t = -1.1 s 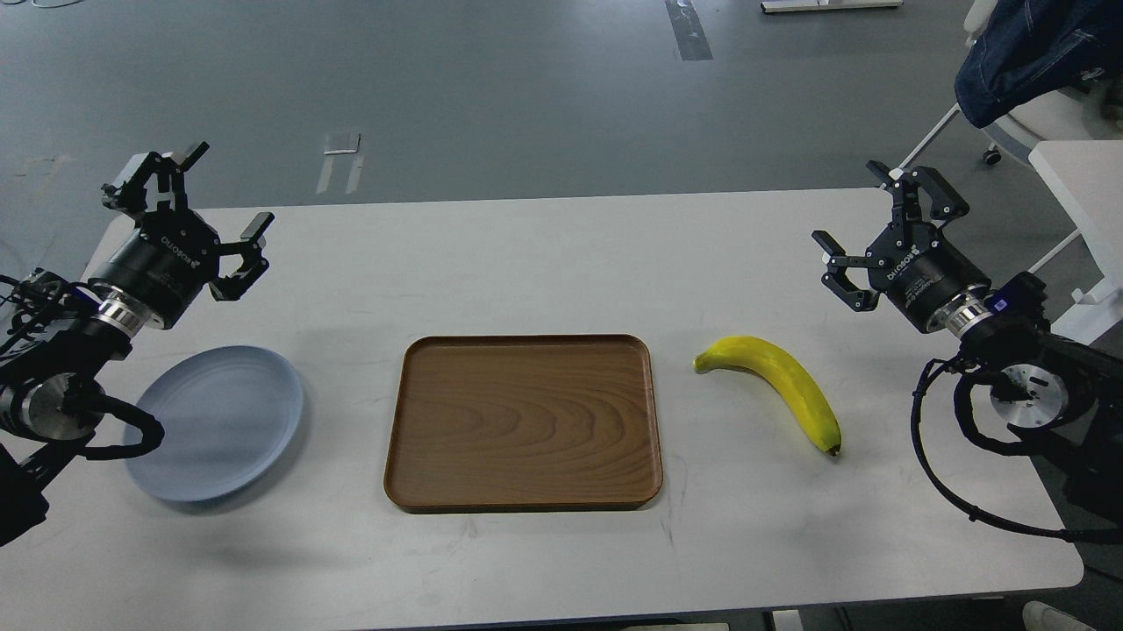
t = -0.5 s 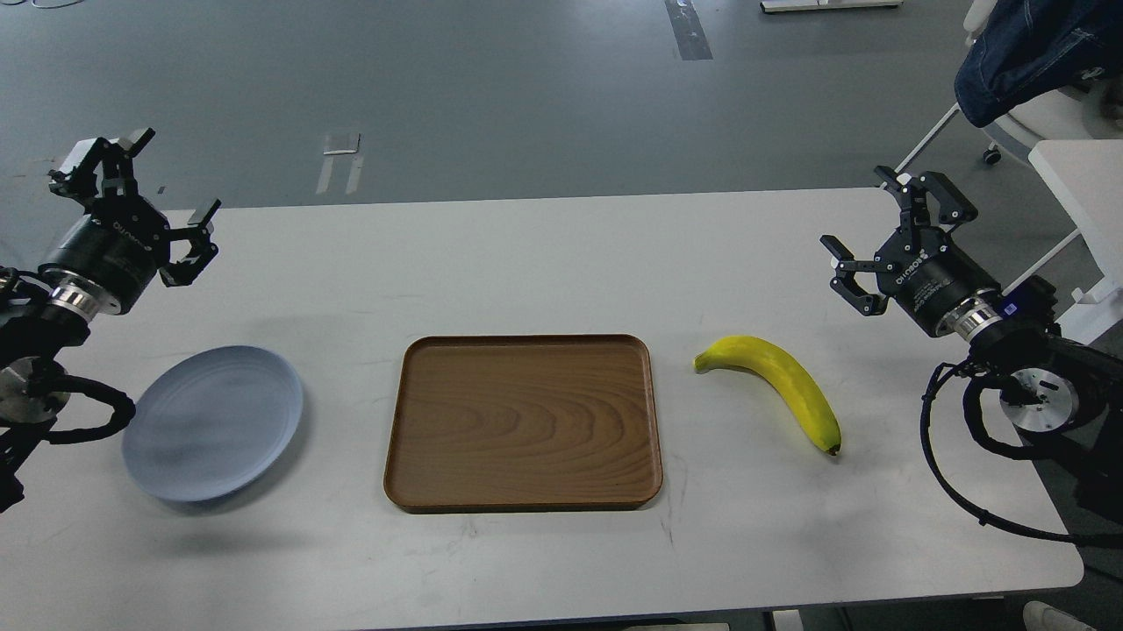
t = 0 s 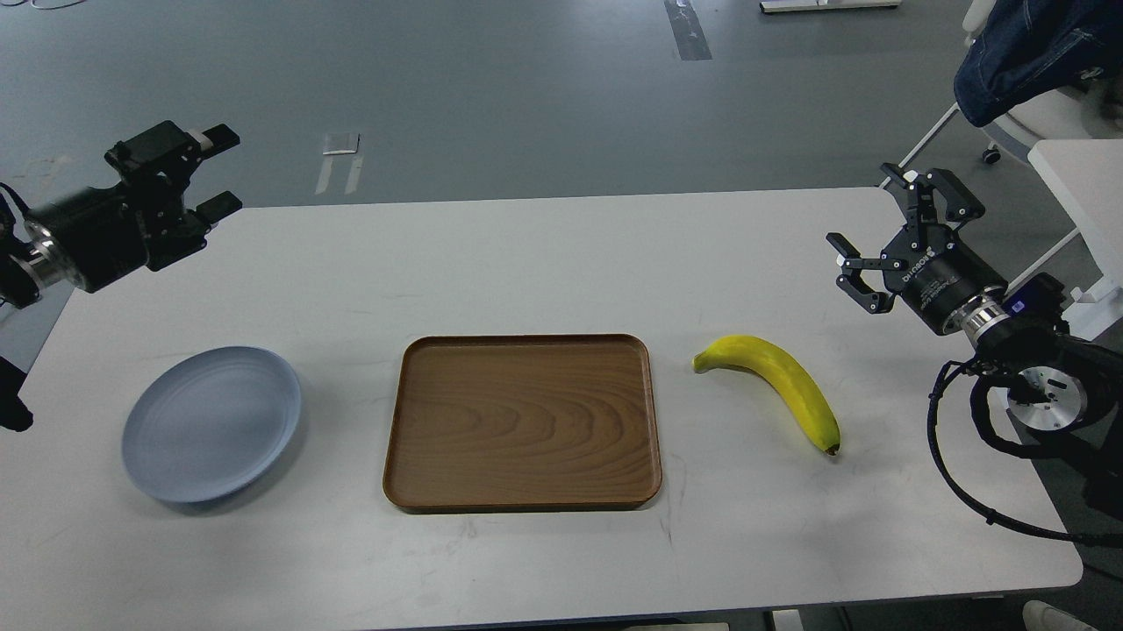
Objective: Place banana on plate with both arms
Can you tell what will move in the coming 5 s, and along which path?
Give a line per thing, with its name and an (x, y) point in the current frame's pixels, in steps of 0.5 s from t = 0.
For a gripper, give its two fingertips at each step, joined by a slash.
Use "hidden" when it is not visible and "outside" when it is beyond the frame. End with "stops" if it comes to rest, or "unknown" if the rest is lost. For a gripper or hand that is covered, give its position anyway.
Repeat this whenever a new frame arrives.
light blue plate: (214, 422) (214, 422) (214, 422) (214, 422) (216, 419) (246, 393) (370, 339) (508, 380) (556, 409) stops
robot's left gripper: (232, 130)/(235, 190) (217, 325)/(156, 316) (150, 391)/(85, 387) (158, 418)/(111, 421) (147, 421)/(147, 421) (158, 373)/(158, 373) (296, 302)/(296, 302) (464, 333)/(464, 333) (508, 358)/(508, 358) (508, 355)/(501, 352) (524, 340)/(477, 325)
robot's right gripper: (893, 164)/(839, 228) (900, 159)/(845, 224) (900, 161)/(846, 226) (903, 161)/(849, 226) (904, 161)/(849, 226) (903, 161)/(848, 226) (914, 159)/(859, 224) (952, 165)/(896, 230) (972, 169)/(916, 234) stops

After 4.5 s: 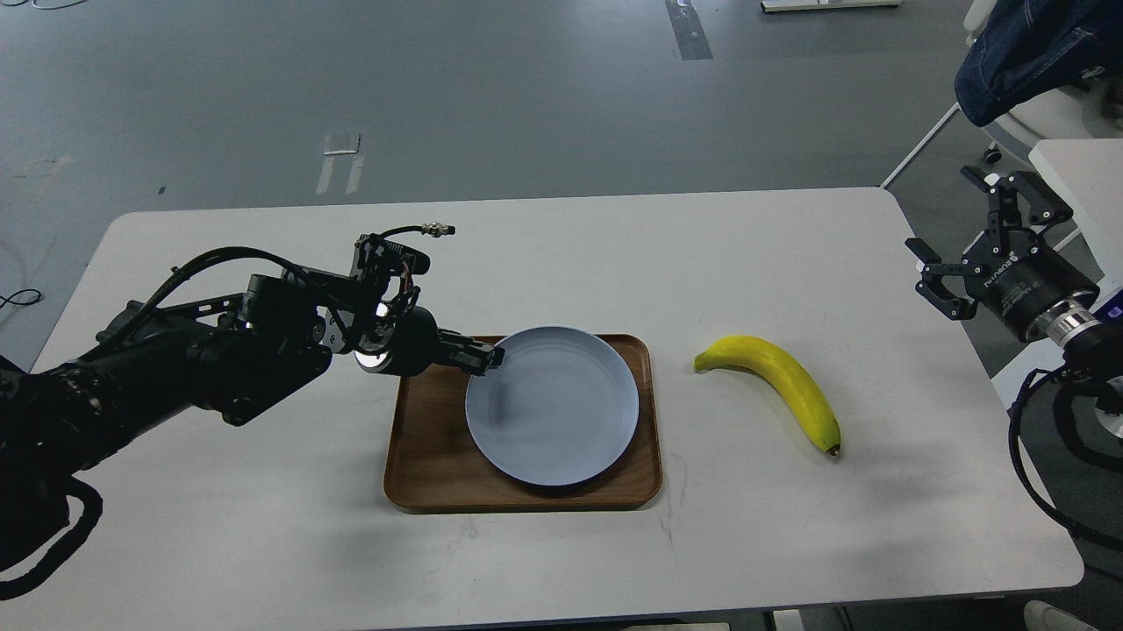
yellow banana: (779, 384) (779, 384) (779, 384) (779, 384) (779, 384) (779, 384) (784, 370) (771, 341) (643, 347) (563, 368) (551, 398)
robot's left gripper: (511, 358)/(498, 352) (525, 325)/(477, 314) (373, 82)/(387, 153) (208, 115)/(265, 180) (205, 117)/(262, 182) (198, 116)/(256, 182) (196, 118)/(254, 183) (192, 118)/(249, 183) stops
robot's right gripper: (974, 167)/(919, 233) (972, 168)/(916, 234) (968, 168)/(912, 234) (885, 211)/(883, 272) (807, 296)/(858, 301) (783, 357)/(835, 341) (793, 374)/(801, 371) (800, 315)/(804, 313) (637, 293)/(641, 290) (572, 368)/(579, 363) (542, 390)/(589, 357)

